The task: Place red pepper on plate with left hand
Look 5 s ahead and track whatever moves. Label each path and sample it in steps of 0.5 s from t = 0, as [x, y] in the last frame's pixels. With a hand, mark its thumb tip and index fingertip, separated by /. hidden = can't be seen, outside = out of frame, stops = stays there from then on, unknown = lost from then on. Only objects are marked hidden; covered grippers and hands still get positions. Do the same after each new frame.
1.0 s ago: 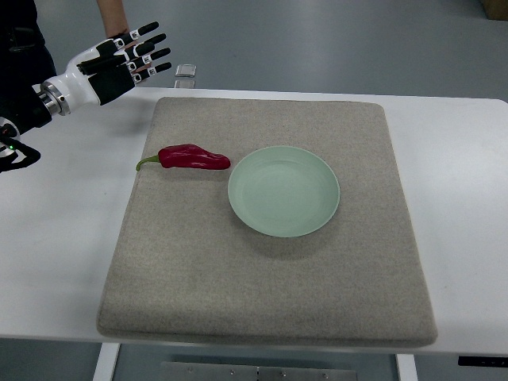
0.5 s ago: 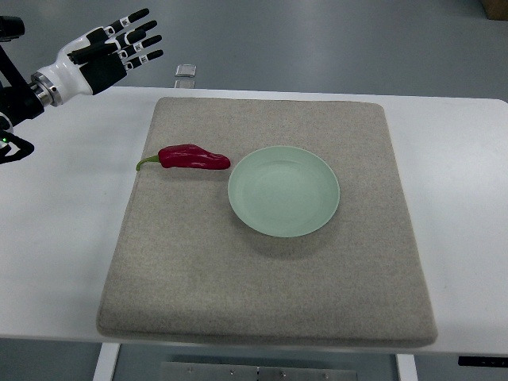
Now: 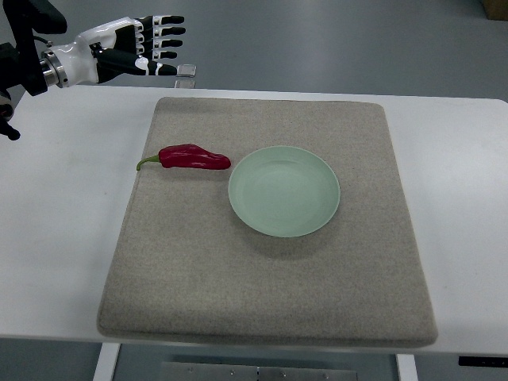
red pepper: [190, 158] [190, 158] [190, 158] [190, 158] [190, 158] [189, 158] [188, 157] [189, 144] [195, 122] [218, 86] [244, 131]
left robot hand: [176, 71]/[184, 19] [177, 128]/[201, 71] [176, 159]/[208, 108] [186, 175]/[218, 128] [184, 175]/[211, 142] [189, 169]/[207, 149] [191, 162]/[205, 150] [195, 149]/[206, 138] [202, 128]/[213, 116] [223, 93]/[235, 78] [247, 137]/[264, 120]

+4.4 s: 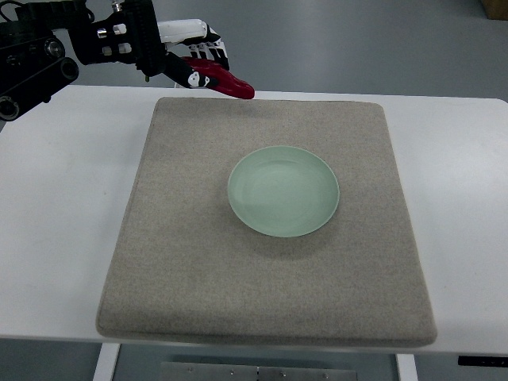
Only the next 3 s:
red pepper: [213, 77] [239, 122] [265, 167] [278, 181] stops
left robot hand: [217, 83]/[229, 69] [242, 128]/[258, 111] [266, 173]/[287, 154] [275, 173]/[300, 126] [250, 143]/[272, 89] [211, 112]/[224, 74] [172, 81]/[177, 59]

